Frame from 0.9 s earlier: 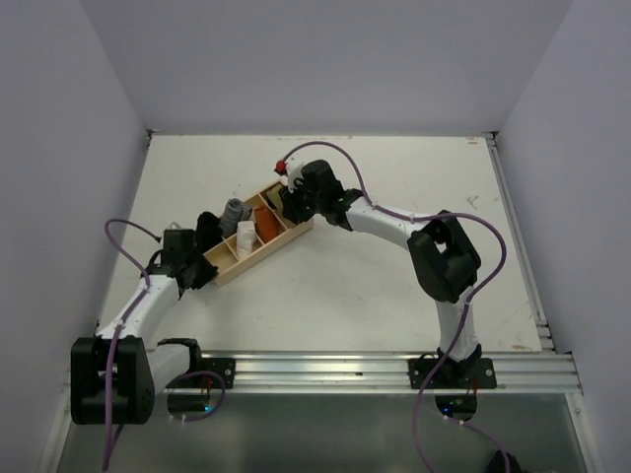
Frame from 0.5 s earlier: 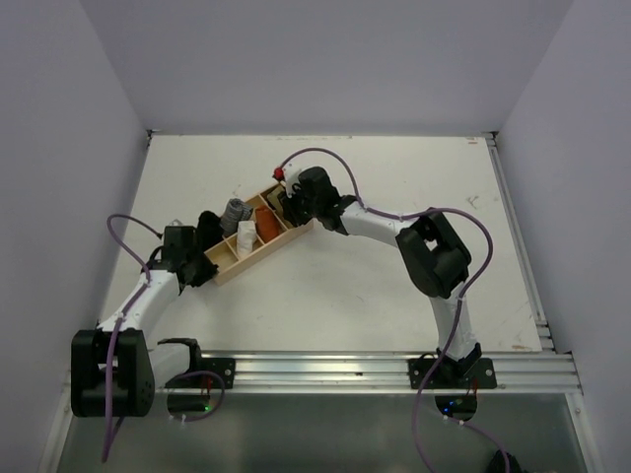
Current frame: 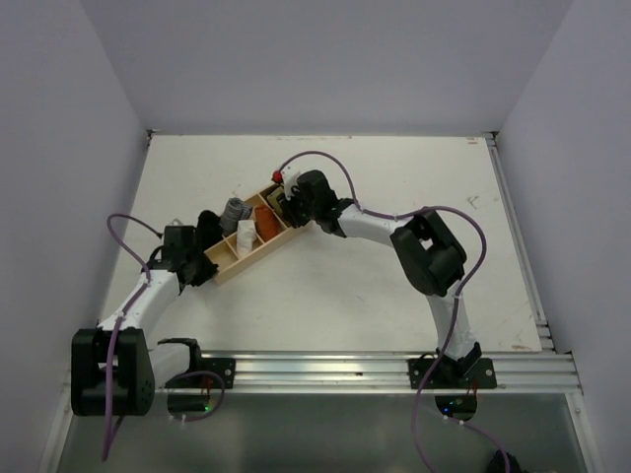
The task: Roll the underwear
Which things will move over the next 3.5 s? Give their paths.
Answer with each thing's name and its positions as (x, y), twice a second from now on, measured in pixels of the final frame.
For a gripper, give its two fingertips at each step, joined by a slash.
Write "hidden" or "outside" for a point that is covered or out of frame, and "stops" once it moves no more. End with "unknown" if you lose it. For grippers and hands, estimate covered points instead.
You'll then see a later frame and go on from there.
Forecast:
wooden divided organizer box: (250, 232) (248, 230) (252, 231) (253, 231) (253, 230) (241, 230) (223, 237) (217, 239)
olive green rolled underwear: (281, 203) (279, 201) (284, 205) (288, 207) (286, 205) (273, 203) (254, 207) (247, 208)
orange rolled underwear: (266, 223) (264, 220) (269, 221) (271, 223) (270, 222) (258, 220) (238, 226) (232, 228)
white rolled underwear: (246, 237) (245, 235) (247, 236) (249, 236) (249, 236) (237, 235) (220, 242) (214, 244)
grey striped rolled underwear: (235, 215) (233, 212) (236, 213) (240, 213) (239, 212) (226, 213) (205, 223) (198, 226)
black rolled underwear: (208, 230) (207, 227) (210, 227) (213, 226) (212, 226) (200, 229) (181, 242) (175, 246)
robot's left gripper: (213, 273)/(215, 271) (213, 270)/(215, 268) (213, 270)/(216, 268) (214, 269)/(216, 268) (213, 269)/(216, 267) (203, 269)/(205, 267) (184, 292)/(190, 285) (168, 263)/(194, 238)
robot's right gripper: (286, 216)/(291, 211) (284, 215)/(290, 211) (287, 219)/(293, 215) (288, 225)/(297, 216) (290, 227)/(301, 217) (284, 201)/(298, 193) (302, 218)/(329, 211) (321, 225)/(352, 221)

